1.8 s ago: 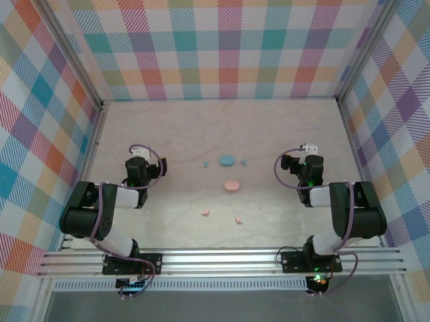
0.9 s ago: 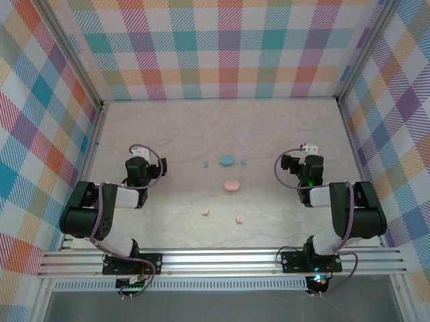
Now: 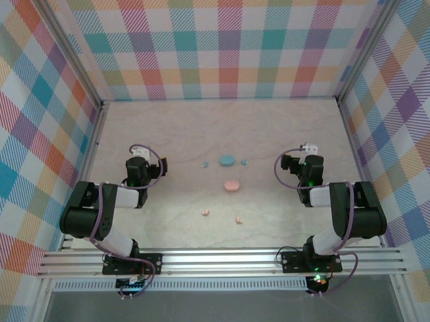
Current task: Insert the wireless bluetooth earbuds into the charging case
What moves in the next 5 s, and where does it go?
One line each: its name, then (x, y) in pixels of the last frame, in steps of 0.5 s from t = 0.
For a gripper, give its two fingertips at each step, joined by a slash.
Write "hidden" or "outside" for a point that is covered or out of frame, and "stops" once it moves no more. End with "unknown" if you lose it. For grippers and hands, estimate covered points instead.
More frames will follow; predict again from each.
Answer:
blue earbud charging case: (227, 160) (227, 160) (227, 160) (227, 160) (227, 160) (227, 160) (227, 161) (225, 162) (220, 157) (212, 156) (213, 160)
robot's left gripper: (138, 160)/(160, 158) (132, 147)/(153, 141) (174, 186)/(193, 180) (192, 187)/(209, 182) (194, 188)/(210, 183) (193, 186)/(209, 180) (186, 180)/(202, 173) (176, 184)/(191, 175) (183, 180)/(196, 172) (202, 171)/(210, 163) (206, 165)/(211, 158)
robot's right gripper: (288, 153)/(311, 155) (279, 134)/(301, 133) (230, 152)/(244, 140) (227, 166)/(235, 148) (227, 168)/(232, 150) (227, 169)/(231, 153) (226, 170)/(229, 159) (226, 169)/(228, 161) (221, 162)/(224, 154) (213, 164)/(215, 155) (214, 169)/(216, 161)

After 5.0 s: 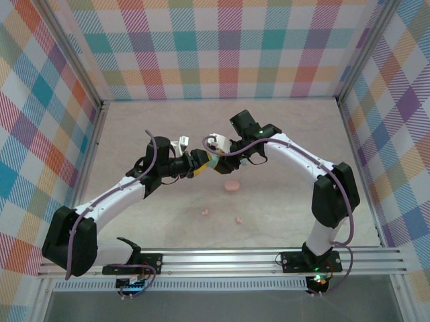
blue earbud charging case: (213, 160) (212, 162) (206, 158) (197, 154) (196, 150) (201, 146) (201, 140) (201, 139) (201, 139) (203, 139) (205, 138)
robot's left gripper: (206, 165)/(211, 158) (210, 162)/(213, 157) (206, 160)/(208, 156) (189, 153)/(191, 150) (189, 151)/(190, 148) (197, 148)/(198, 144) (197, 142)/(197, 138) (198, 141)/(198, 137) (191, 147)/(194, 140) (168, 153)/(186, 152) (162, 157)/(182, 164)
robot's right gripper: (214, 169)/(216, 161) (214, 170)/(215, 161) (212, 170)/(216, 155) (219, 147)/(231, 141) (214, 140)/(224, 144) (211, 136)/(217, 145) (204, 137)/(209, 147) (202, 139)/(204, 144) (202, 141)/(203, 145) (206, 140)/(208, 143) (208, 138)/(211, 141)

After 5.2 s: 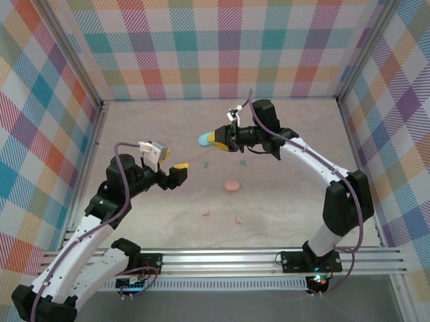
robot's left gripper: (171, 153)/(188, 165) (188, 149)/(200, 166) (195, 145)/(205, 159) (199, 144)/(207, 156) (206, 142)/(211, 152) (207, 142)/(212, 154) (206, 142)/(212, 154) (207, 144)/(211, 153) stops

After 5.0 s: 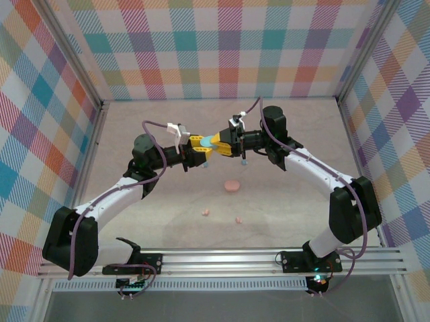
blue earbud charging case: (210, 142) (208, 144) (205, 146) (203, 149) (204, 153) (205, 153) (206, 155) stops
robot's left gripper: (209, 142)/(212, 150) (208, 145)/(211, 152) (204, 146)/(207, 153) (202, 149)/(205, 156) (202, 155)/(205, 162) (203, 154)/(207, 162) (206, 155)/(209, 162) (207, 154)/(210, 161) stops
robot's right gripper: (212, 143)/(213, 147) (211, 141)/(213, 150) (213, 137)/(216, 146) (216, 139)/(221, 144) (219, 154)/(226, 149) (214, 165)/(220, 153) (212, 167)/(218, 154) stops

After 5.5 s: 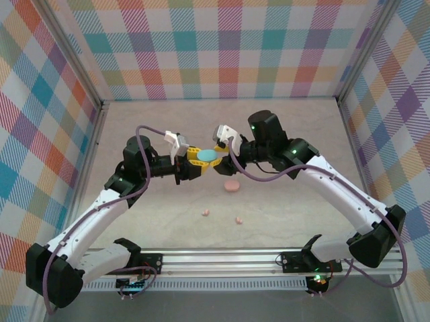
blue earbud charging case: (207, 156) (206, 156) (205, 154) (205, 154) (206, 155) (208, 160) (208, 161) (208, 162) (207, 164) (205, 166) (204, 167)
robot's left gripper: (206, 157)/(209, 164) (205, 156)/(208, 164) (204, 155)/(207, 163) (204, 155)/(207, 162) (207, 158)/(209, 165) (206, 160)/(209, 168) (206, 162)/(209, 169) (206, 164)/(209, 171) (207, 162)/(209, 169) (204, 167)/(206, 175) (203, 168)/(205, 175)
robot's right gripper: (211, 164)/(215, 150) (211, 162)/(215, 149) (210, 161)/(215, 147) (211, 159)/(217, 146) (214, 146)/(222, 135) (214, 157)/(220, 145) (208, 162)/(212, 147) (207, 164)/(210, 149) (209, 173)/(211, 156) (207, 175)/(207, 161) (207, 172)/(207, 162)

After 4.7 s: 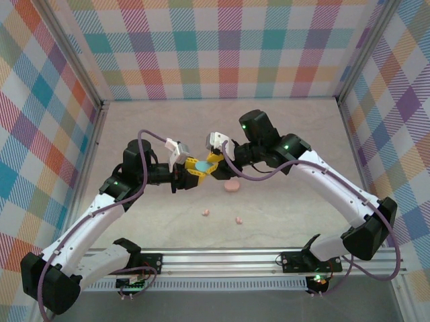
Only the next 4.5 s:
robot's left gripper: (203, 168)/(206, 175) (203, 168)/(205, 175) (202, 166)/(205, 174) (203, 165)/(206, 173) (204, 165)/(207, 173) (205, 165)/(207, 173) (205, 165)/(207, 172) (204, 161)/(207, 168) (202, 159)/(206, 166) (205, 162)/(207, 170)
robot's right gripper: (207, 173)/(208, 162) (207, 172)/(208, 163) (208, 166)/(209, 157) (211, 158)/(214, 150) (214, 150)/(217, 142) (214, 172)/(215, 159) (211, 169)/(214, 157) (211, 164)/(215, 152) (210, 162)/(215, 151) (218, 141)/(227, 135)

